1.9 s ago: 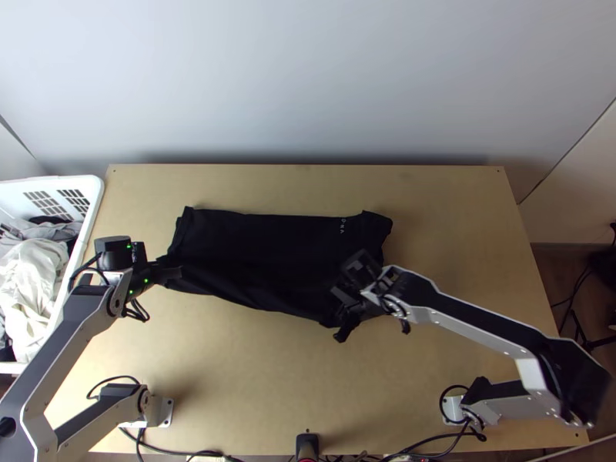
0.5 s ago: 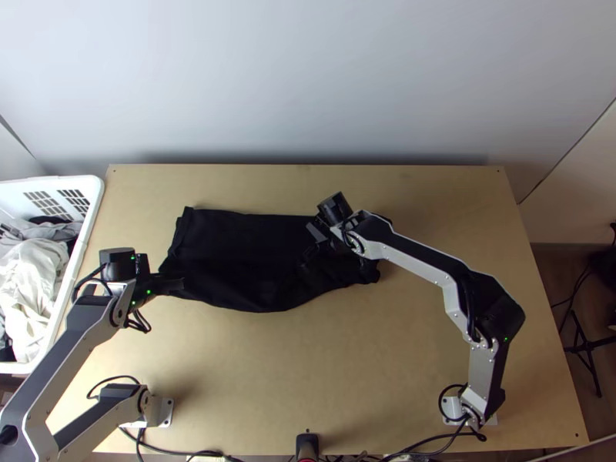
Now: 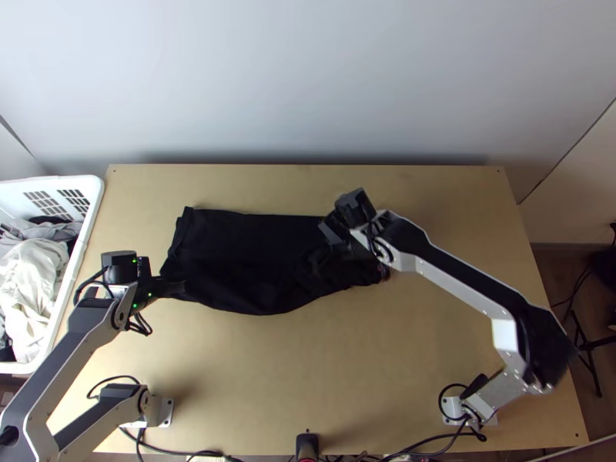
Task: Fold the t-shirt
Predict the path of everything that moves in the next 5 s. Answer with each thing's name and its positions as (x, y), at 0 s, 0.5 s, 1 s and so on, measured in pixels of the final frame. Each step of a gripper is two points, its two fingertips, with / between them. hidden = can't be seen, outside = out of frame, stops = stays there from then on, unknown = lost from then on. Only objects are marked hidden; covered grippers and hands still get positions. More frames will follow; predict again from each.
black t-shirt: (272, 258) (272, 259) (272, 259) (272, 259) (272, 259) (273, 259) (273, 260) (274, 262) (277, 264) (280, 268) (282, 268)
robot's left gripper: (167, 281)/(167, 281) (168, 284)/(168, 284) (171, 287)/(171, 287) (173, 290)/(173, 290) (174, 288)/(174, 288) (174, 287)/(174, 287) (169, 285)/(169, 285) (158, 286)/(158, 286) (152, 302)/(152, 302) (151, 301)/(151, 301) (150, 261)/(150, 261)
robot's right gripper: (307, 263)/(326, 242) (311, 310)/(325, 284) (313, 307)/(324, 280) (313, 293)/(323, 272) (321, 272)/(322, 272) (336, 263)/(336, 263) (357, 256)/(357, 256) (380, 280)/(380, 280) (404, 314)/(404, 314) (409, 327)/(409, 327) (398, 276)/(398, 276)

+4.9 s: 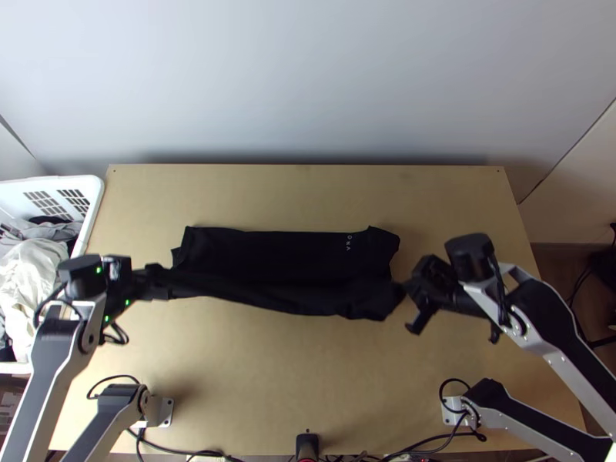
black t-shirt: (282, 270) (282, 260) (281, 257) (284, 253) stops
robot's left gripper: (151, 270)/(151, 270) (151, 229)/(151, 229) (166, 216)/(166, 216) (180, 216)/(180, 216) (169, 218)/(189, 219) (153, 239)/(184, 240) (158, 253)/(189, 254) (164, 251)/(194, 252) (172, 253)/(200, 254) (189, 255)/(192, 255) (191, 234)/(193, 234)
robot's right gripper: (400, 288)/(400, 288) (392, 244)/(392, 244) (390, 225)/(390, 225) (385, 221)/(385, 221) (376, 214)/(398, 202) (354, 224)/(381, 206) (334, 257)/(359, 235) (327, 270)/(350, 247) (319, 272)/(342, 249) (316, 273)/(338, 250) (317, 282)/(338, 260)

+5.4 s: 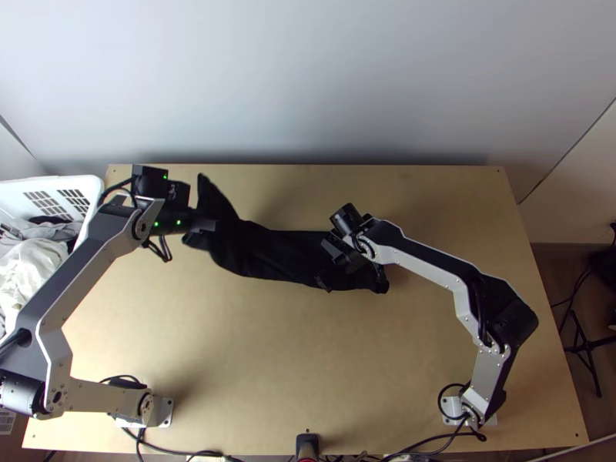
black t-shirt: (290, 249) (302, 247) (316, 246) (332, 251) (341, 253) (340, 255) stops
robot's left gripper: (208, 218)/(211, 219) (237, 207)/(239, 207) (280, 210)/(282, 211) (331, 232)/(333, 233) (360, 254)/(362, 255) (349, 244)/(371, 258) (276, 232)/(301, 244) (268, 243)/(293, 255) (282, 234)/(307, 247) (288, 242)/(312, 255) (281, 248)/(304, 260)
robot's right gripper: (318, 285)/(338, 265) (331, 265)/(354, 244) (370, 244)/(399, 226) (393, 251)/(423, 237) (400, 258)/(431, 245) (401, 264)/(432, 252) (355, 254)/(381, 237) (319, 269)/(342, 249) (352, 281)/(376, 264) (366, 272)/(391, 255) (363, 282)/(387, 266)

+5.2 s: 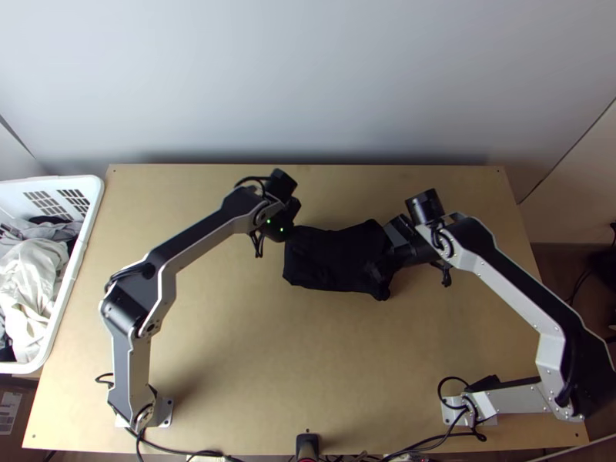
black t-shirt: (340, 260) (340, 260) (341, 260) (362, 248) (400, 236) (460, 225) (496, 222) (504, 222) stops
robot's left gripper: (283, 238)/(308, 250) (243, 204)/(273, 214) (189, 213)/(222, 220) (163, 218)/(198, 221) (154, 223)/(188, 225) (145, 231)/(180, 233) (137, 240)/(172, 241) (128, 248)/(165, 251) (122, 254)/(160, 258) (114, 269)/(153, 275) (114, 284)/(153, 290)
robot's right gripper: (363, 272)/(387, 255) (327, 262)/(350, 241) (322, 273)/(344, 253) (339, 271)/(360, 250) (384, 247)/(411, 234) (441, 235)/(471, 232) (479, 225)/(510, 229) (482, 217)/(514, 222) (482, 184)/(518, 187) (454, 216)/(494, 213) (458, 270)/(501, 267)

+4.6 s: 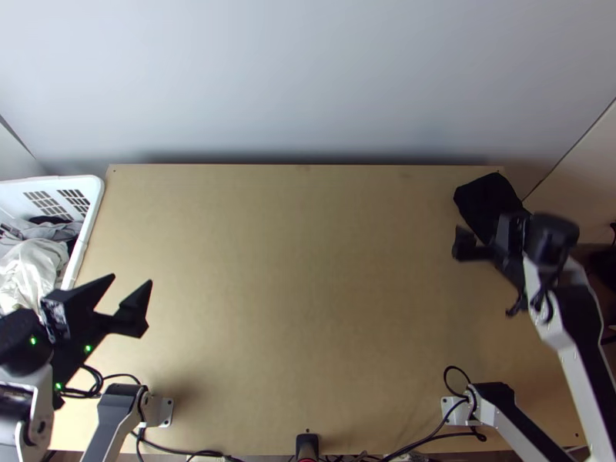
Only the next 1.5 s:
robot's left gripper: (115, 275)/(154, 282) (110, 280)/(150, 285) (116, 273)/(155, 275) (131, 285)/(167, 287)
robot's right gripper: (453, 227)/(494, 224) (461, 274)/(503, 272) (463, 273)/(505, 275) (454, 281)/(488, 288)

